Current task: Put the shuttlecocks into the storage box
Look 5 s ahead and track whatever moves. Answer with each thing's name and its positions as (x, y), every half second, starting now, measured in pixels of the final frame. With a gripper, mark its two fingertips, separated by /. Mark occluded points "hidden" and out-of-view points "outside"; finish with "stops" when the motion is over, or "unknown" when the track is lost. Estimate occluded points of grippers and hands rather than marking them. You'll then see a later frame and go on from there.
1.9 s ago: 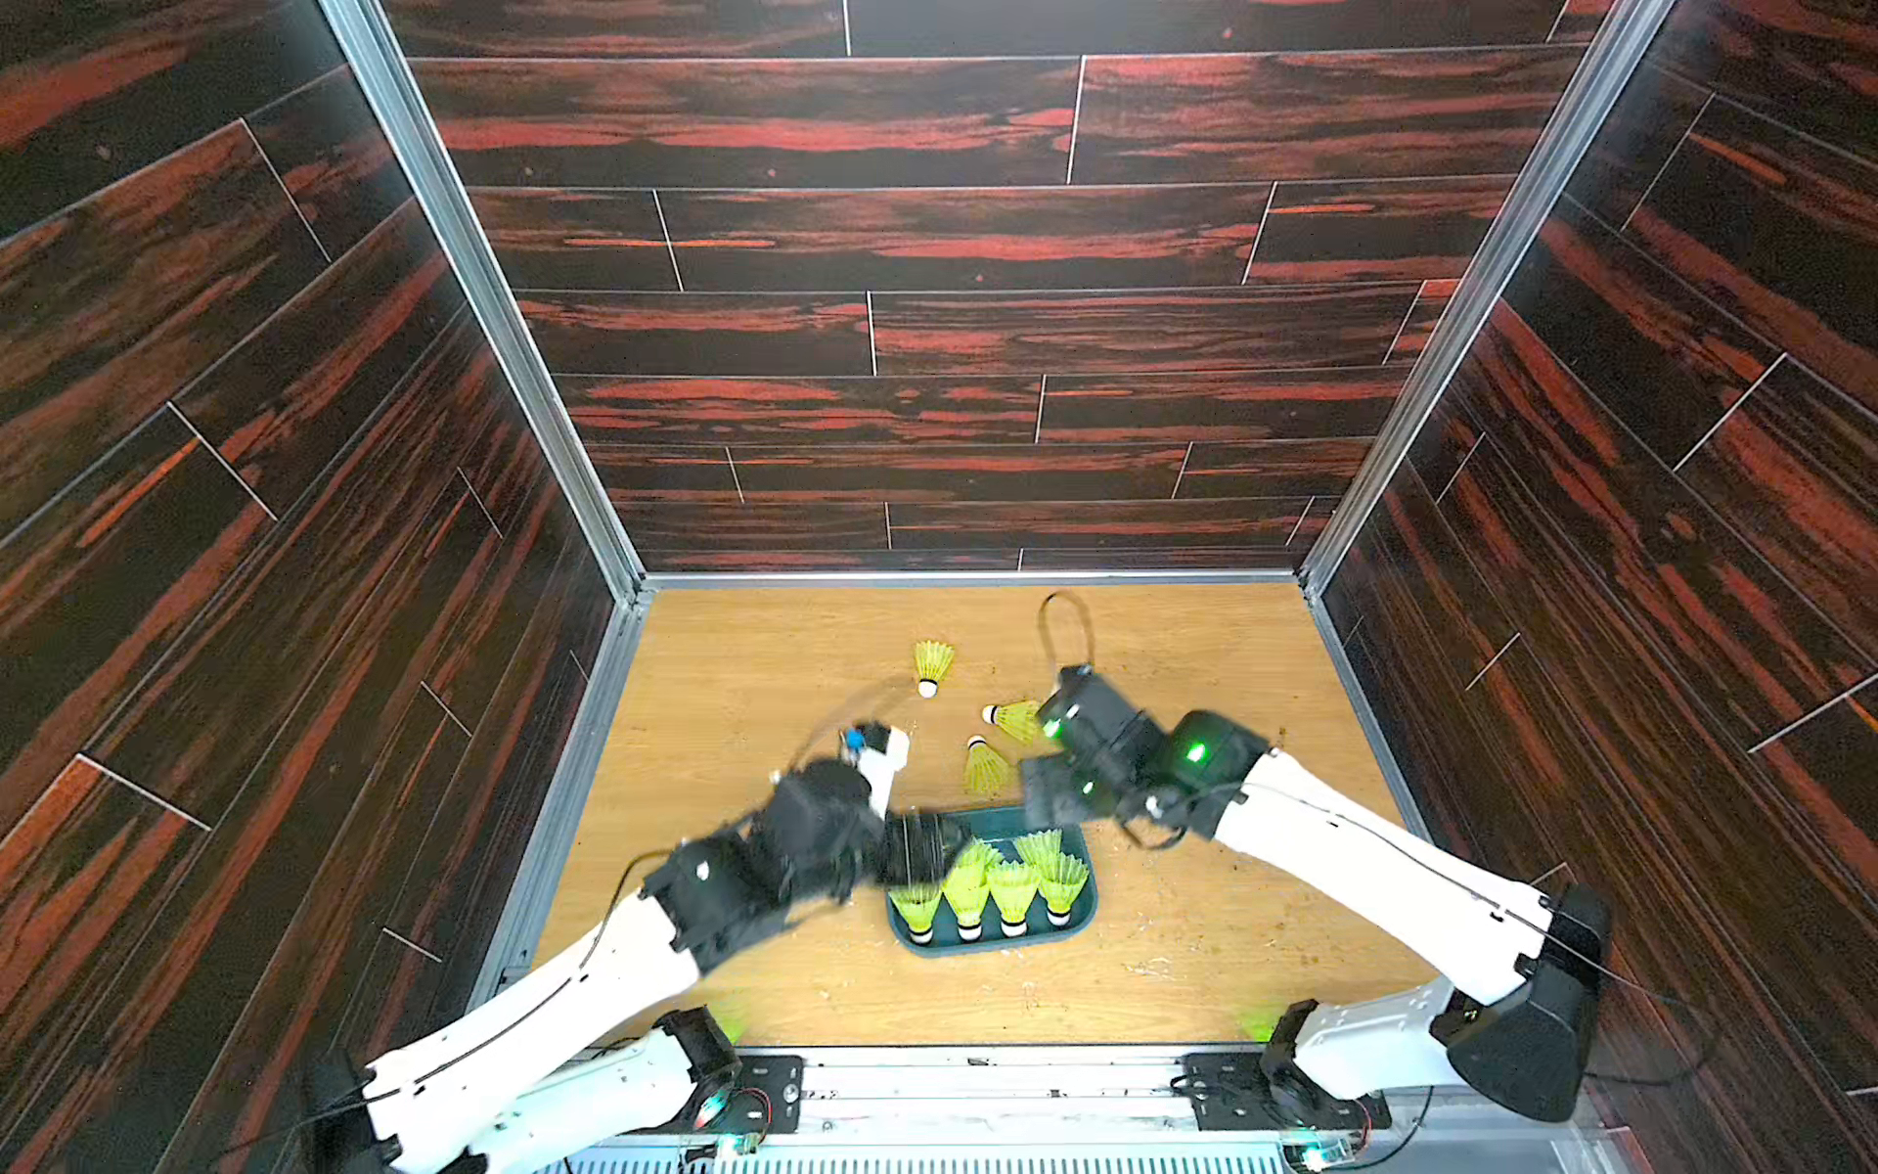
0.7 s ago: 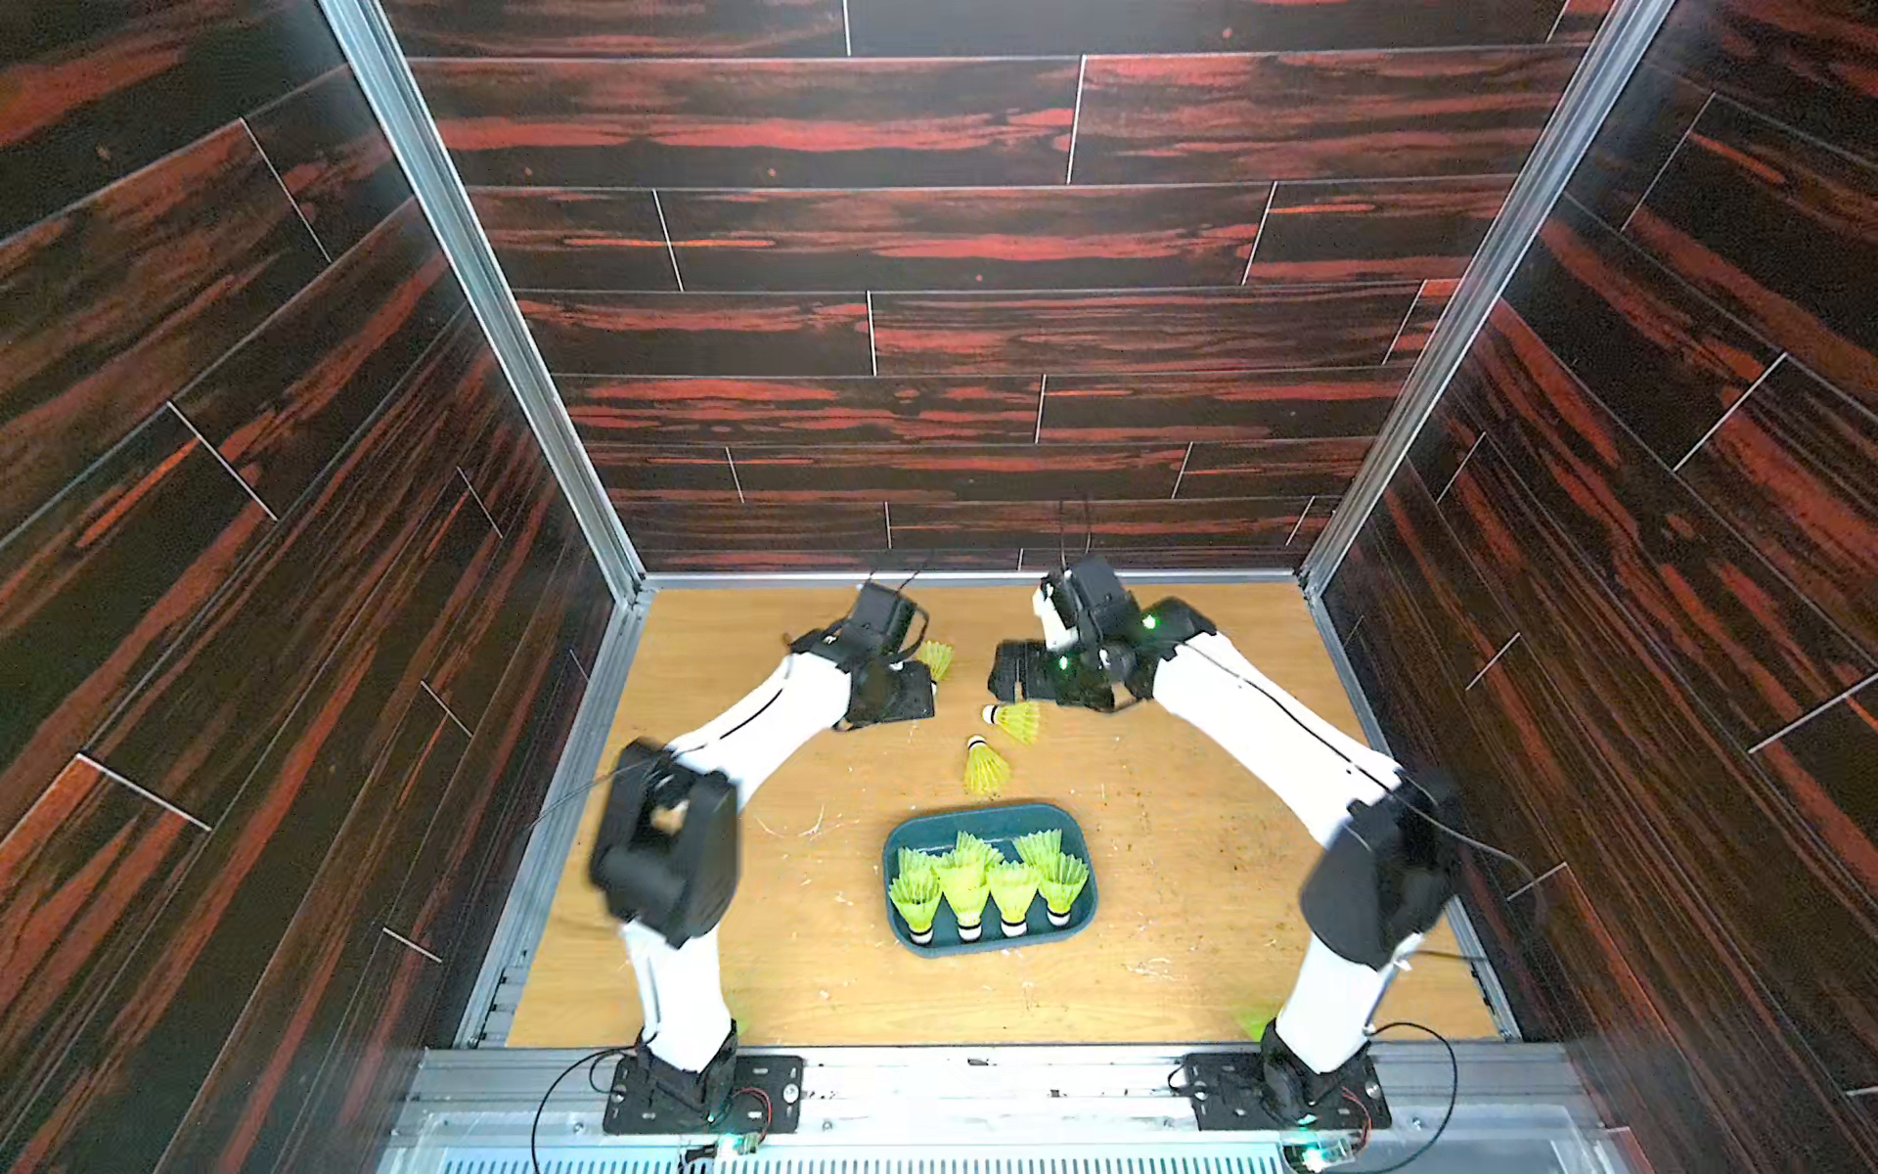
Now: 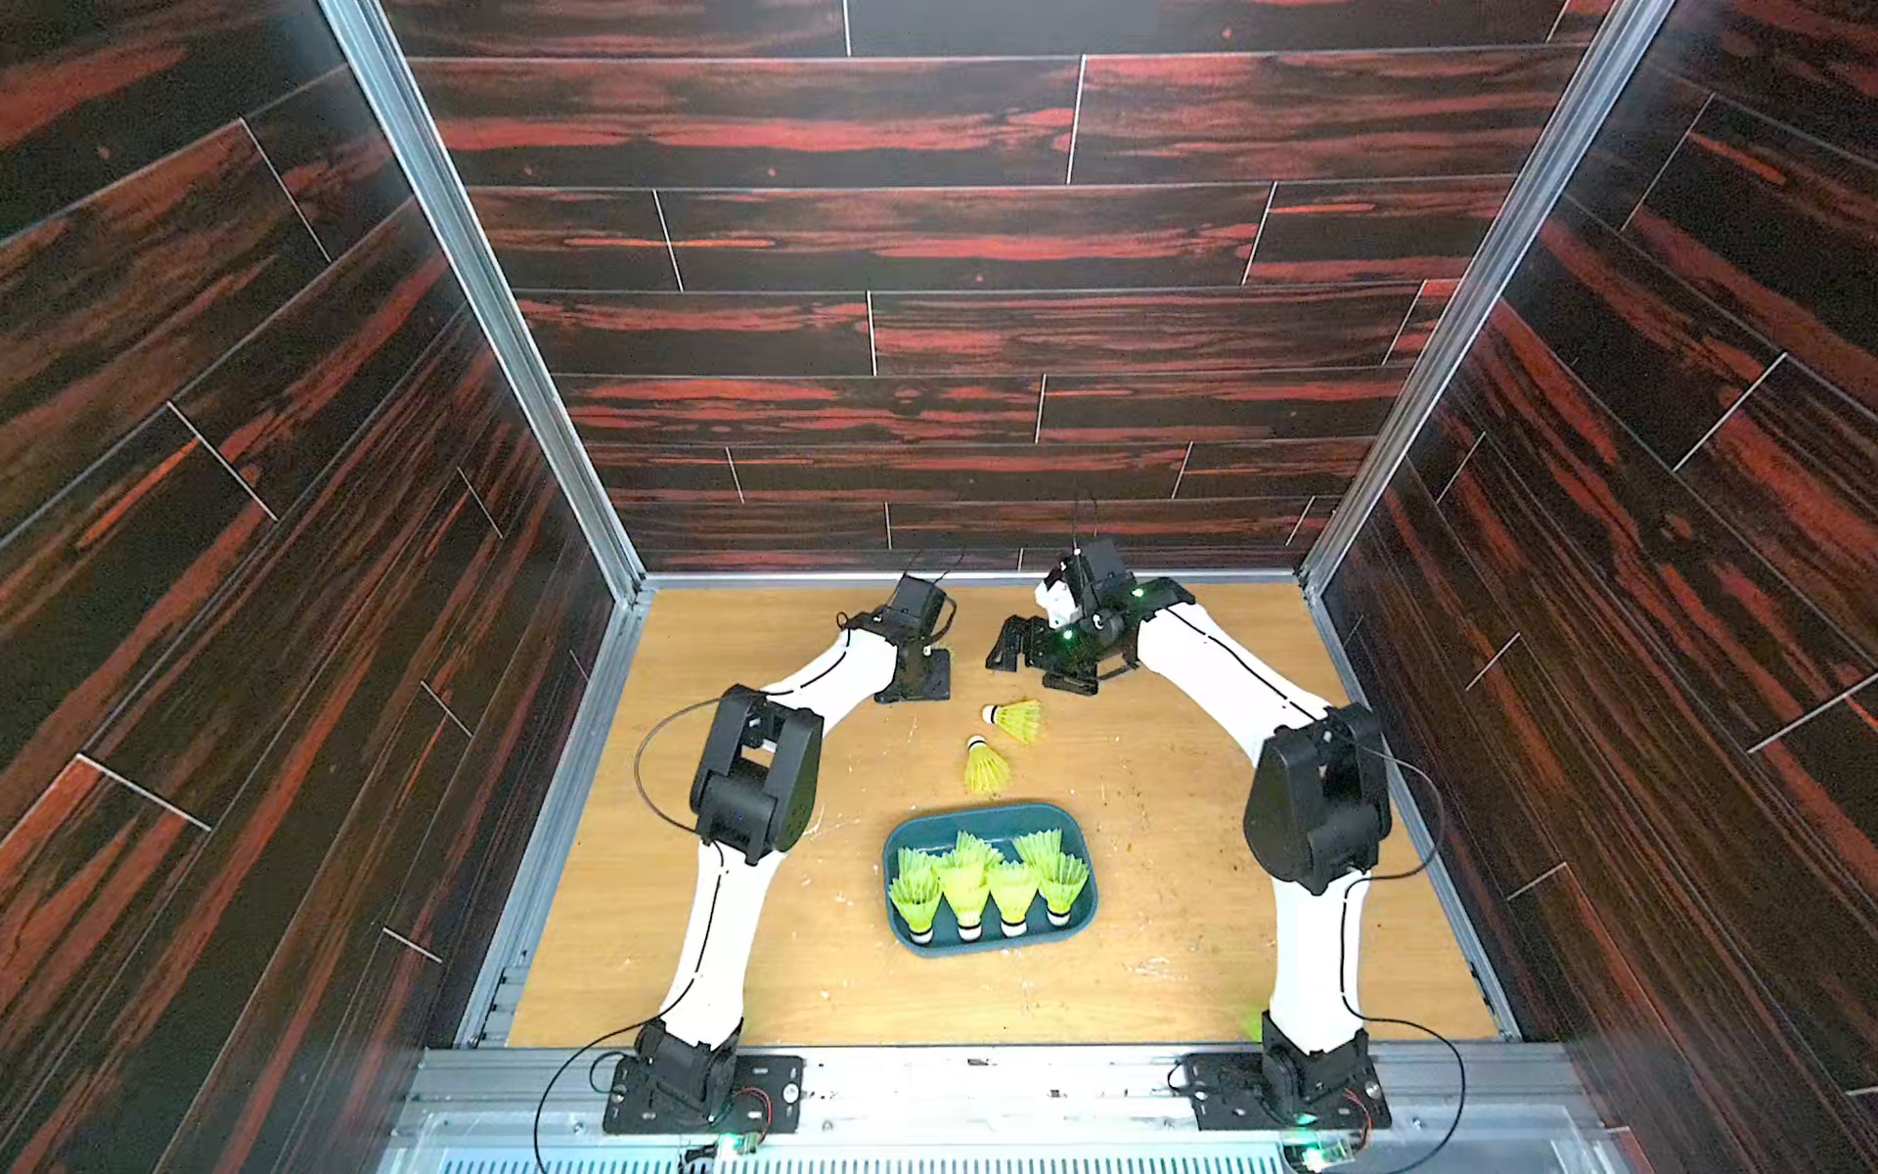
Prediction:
yellow shuttlecock: hidden hidden hidden hidden hidden (1015, 725) (1056, 762) hidden hidden hidden (1062, 872)
robot's left gripper: (911, 687)/(941, 686) (914, 687)/(941, 687) (918, 688)/(935, 688) (913, 698)/(930, 698) (948, 709)/(965, 704) (1016, 766)/(1034, 759) (1049, 814)/(1069, 807) (1048, 841)/(1069, 835) (1052, 854)/(1073, 848) (1043, 860)/(1085, 849) (996, 822)/(1042, 814)
robot's right gripper: (990, 662)/(1044, 680) (994, 642)/(1039, 668) (994, 645)/(1036, 672) (1002, 642)/(1045, 669) (1027, 695)/(1074, 716) (1074, 792)/(1130, 811) (1113, 866)/(1176, 884) (1107, 883)/(1169, 901) (1100, 878)/(1161, 895) (1102, 882)/(1163, 900) (1108, 838)/(1170, 858)

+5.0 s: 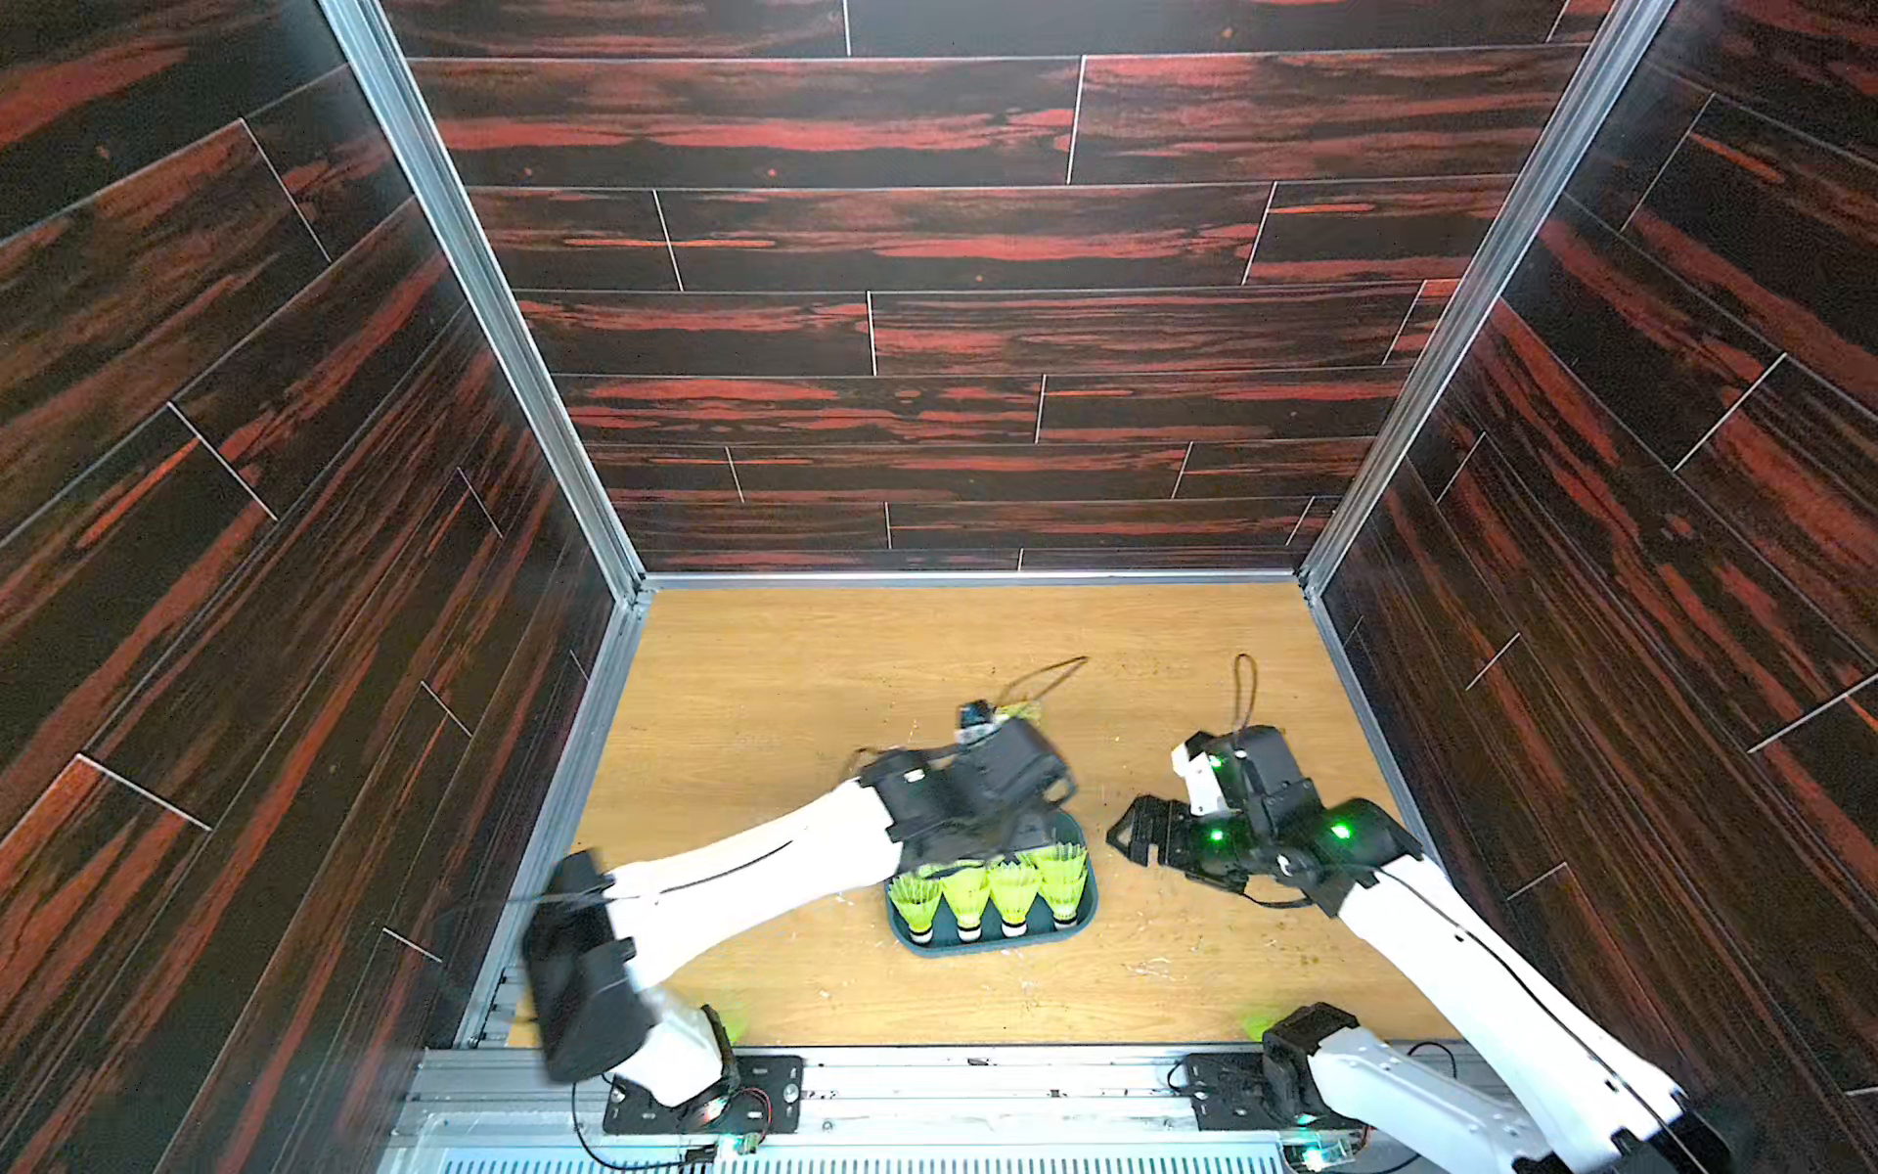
robot's left gripper: (996, 822)/(1042, 814) (911, 793)/(958, 781) (904, 800)/(951, 790) (912, 782)/(956, 771) (908, 759)/(947, 751) (921, 723)/(956, 731) (955, 692)/(980, 719) (979, 698)/(993, 730) (995, 713)/(1005, 741) stops
robot's right gripper: (1108, 838)/(1170, 858) (1112, 829)/(1169, 851) (1110, 827)/(1167, 847) (1106, 794)/(1158, 811) (1041, 767)/(1091, 777) (1046, 734)/(1094, 749) (1054, 725)/(1101, 755) (1061, 704)/(1108, 752) (1074, 731)/(1119, 781) (1095, 709)/(1133, 762) (1093, 719)/(1131, 771)

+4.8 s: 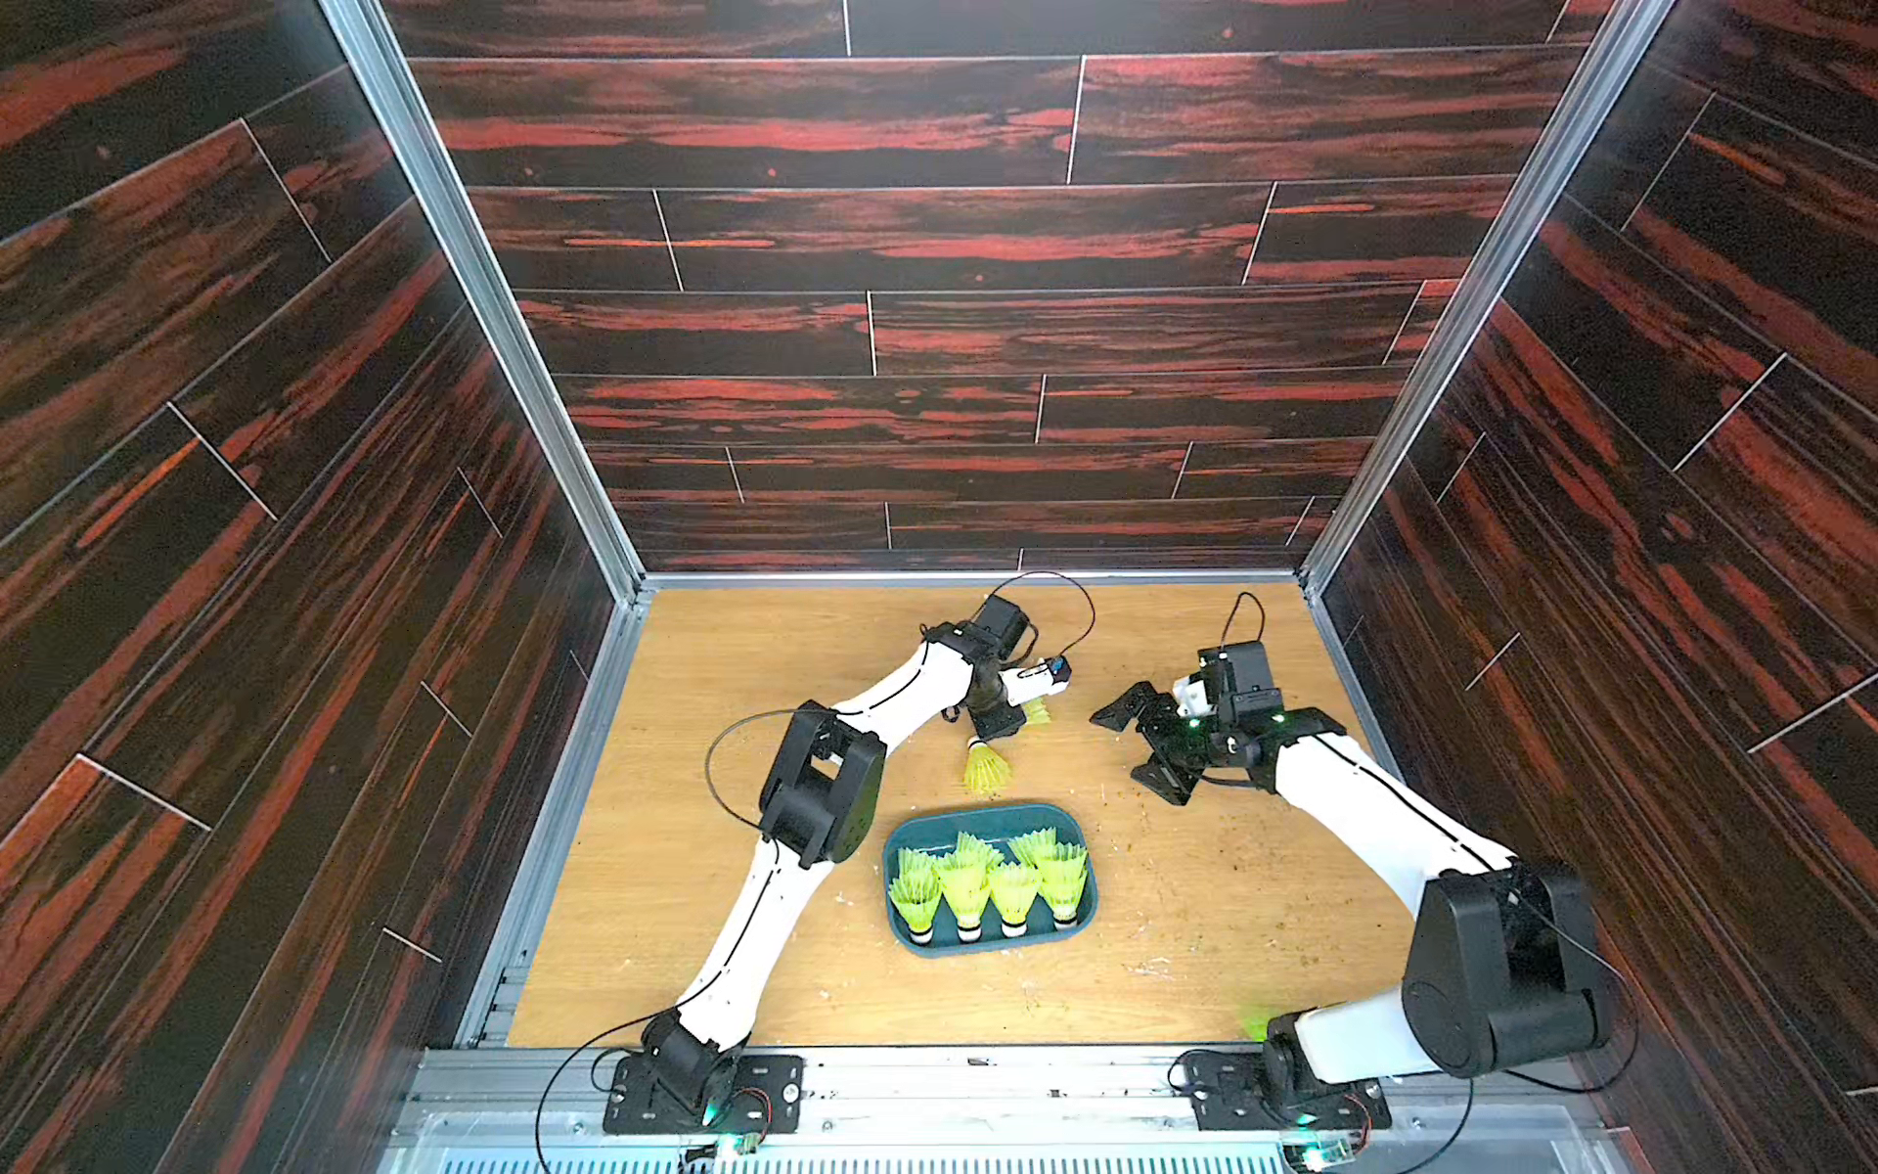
yellow shuttlecock: (1024, 710) (1030, 707) (988, 683) (933, 722) (916, 825) (910, 828) (914, 850) (918, 873) stops
robot's left gripper: (1006, 713)/(1015, 733) (1012, 714)/(1021, 728) (992, 668)/(1007, 678) (931, 760)/(950, 759) (907, 864)/(926, 859) (903, 865)/(922, 858) (901, 886)/(920, 879) (876, 888)/(921, 872) (836, 841)/(898, 824) (843, 781)/(899, 764) (838, 775)/(887, 752)
robot's right gripper: (1093, 718)/(1131, 771) (1096, 726)/(1138, 773) (1063, 702)/(1110, 729) (995, 767)/(1041, 771) (971, 843)/(1020, 833) (966, 849)/(1016, 840) (967, 851)/(1017, 842) (969, 848)/(1020, 839) (986, 787)/(1042, 782) (1036, 756)/(1081, 753) (1002, 765)/(1050, 748)

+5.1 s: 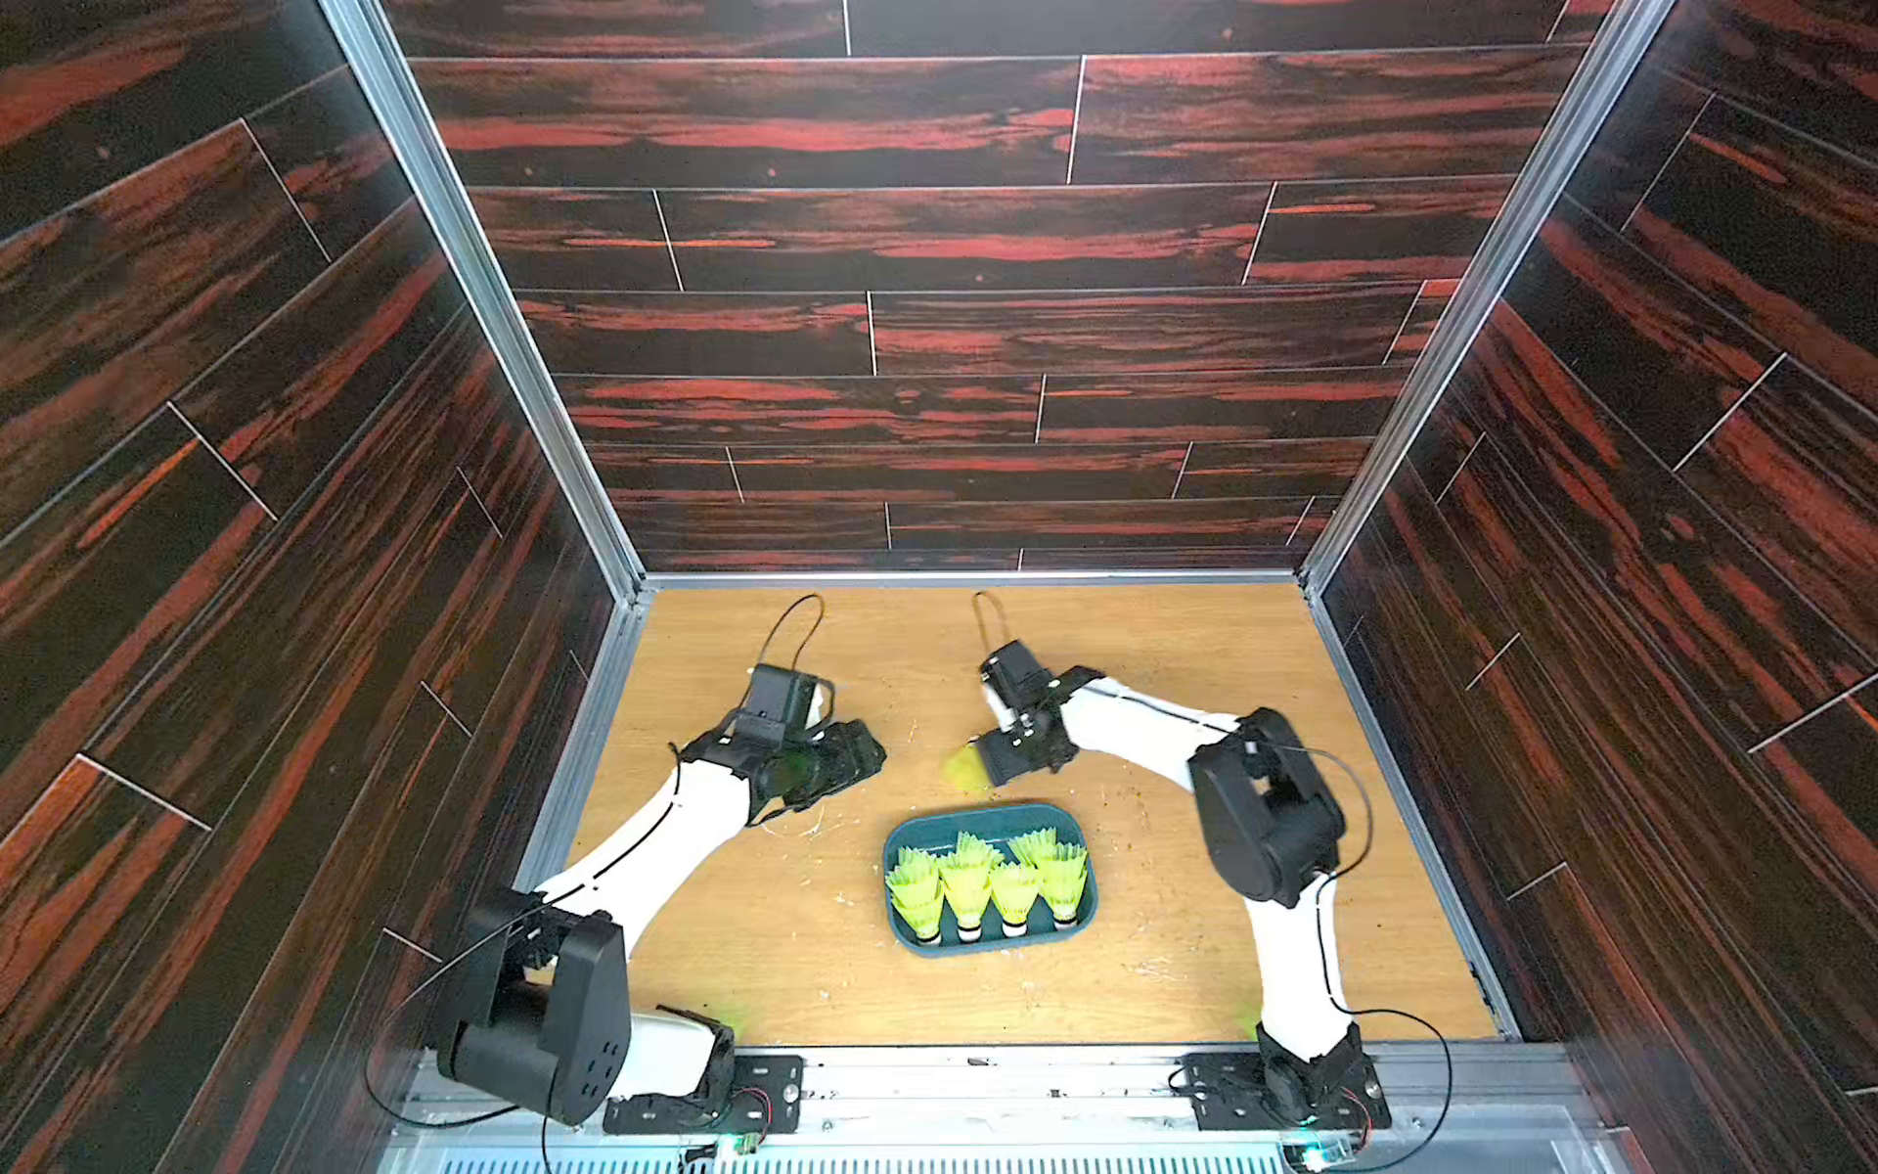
yellow shuttlecock: (968, 766) (939, 725) hidden hidden hidden (983, 692) (1008, 803) (1006, 822) (1006, 828) hidden (1012, 872)
robot's left gripper: (835, 778)/(883, 754) (839, 781)/(883, 754) (842, 787)/(884, 759) (848, 794)/(888, 765) (853, 795)/(891, 766) (880, 812)/(926, 796) (903, 864)/(954, 867) (916, 874)/(970, 882) (918, 870)/(973, 876) stops
robot's right gripper: (992, 769)/(1040, 749) (958, 745)/(1007, 721) (948, 723)/(979, 708) (957, 718)/(979, 708) (961, 704)/(976, 697) (996, 722)/(1014, 718) (1011, 845)/(1030, 844) (1003, 857)/(1022, 856) (1000, 875)/(1026, 873) (1005, 862)/(1046, 859) (1010, 828)/(1088, 823)

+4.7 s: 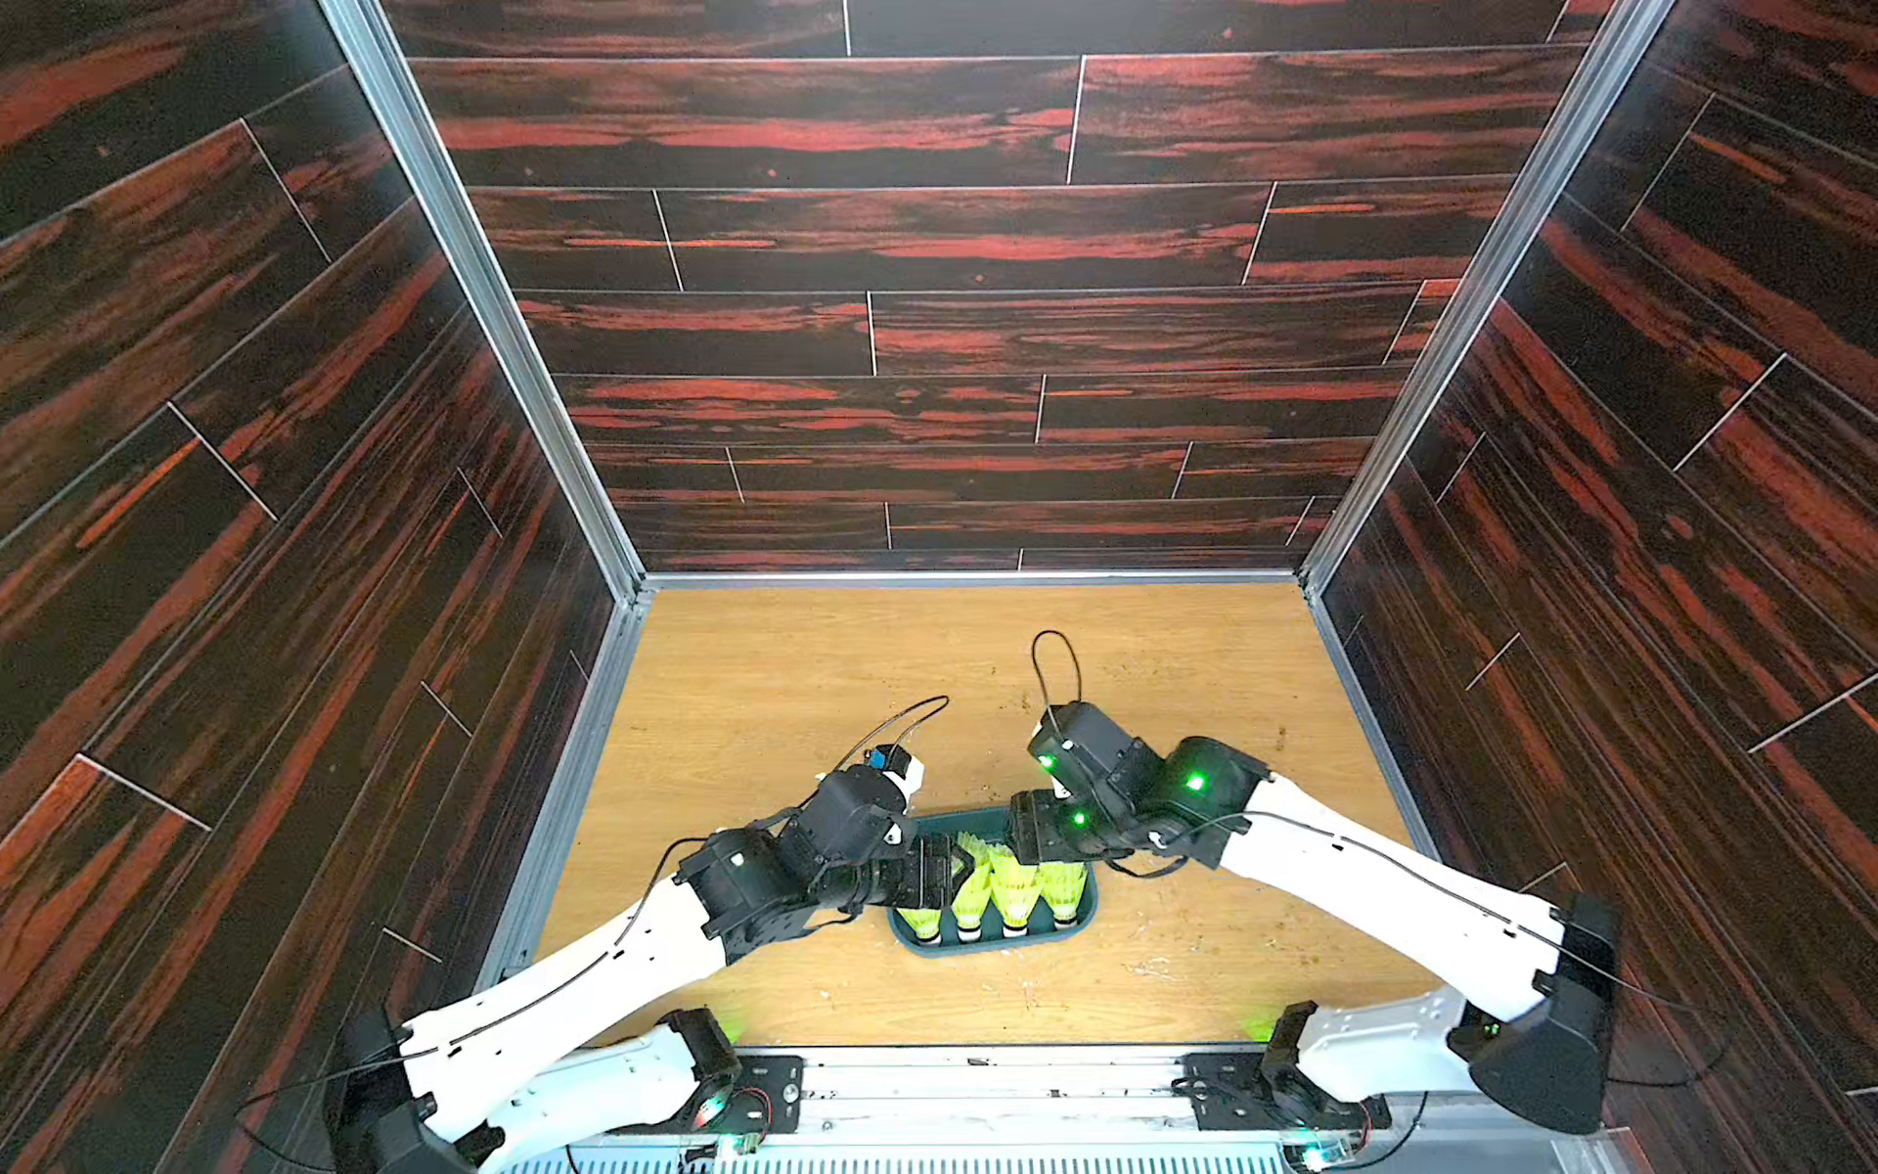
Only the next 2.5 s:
robot's left gripper: (917, 863)/(971, 866) (891, 846)/(961, 841) (772, 777)/(859, 760) (641, 803)/(724, 772) (666, 773)/(738, 753) (662, 757)/(732, 733)
robot's right gripper: (1006, 838)/(1061, 835) (1030, 805)/(1108, 801) (1143, 715)/(1230, 730) (1216, 734)/(1295, 756) (1213, 754)/(1290, 772) (1206, 740)/(1282, 752)

